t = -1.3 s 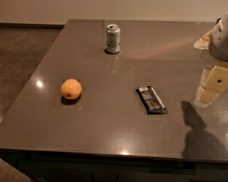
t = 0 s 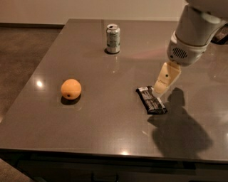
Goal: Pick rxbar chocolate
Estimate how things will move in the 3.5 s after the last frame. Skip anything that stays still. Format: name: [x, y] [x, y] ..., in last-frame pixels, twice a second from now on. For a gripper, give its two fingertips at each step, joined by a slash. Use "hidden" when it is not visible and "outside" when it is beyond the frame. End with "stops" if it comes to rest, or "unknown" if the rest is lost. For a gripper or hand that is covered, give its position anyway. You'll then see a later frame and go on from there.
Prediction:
black chocolate rxbar: [152, 100] [152, 100] [152, 100] [152, 100] [153, 98] [154, 97] [153, 89] [151, 78]
robot gripper: [156, 95]/[192, 55] [148, 100]/[183, 69] [141, 107]/[176, 80] [139, 110]/[170, 87] [144, 107]/[165, 90] [149, 103]/[160, 94] [150, 95]/[157, 87] [148, 84]/[155, 76]

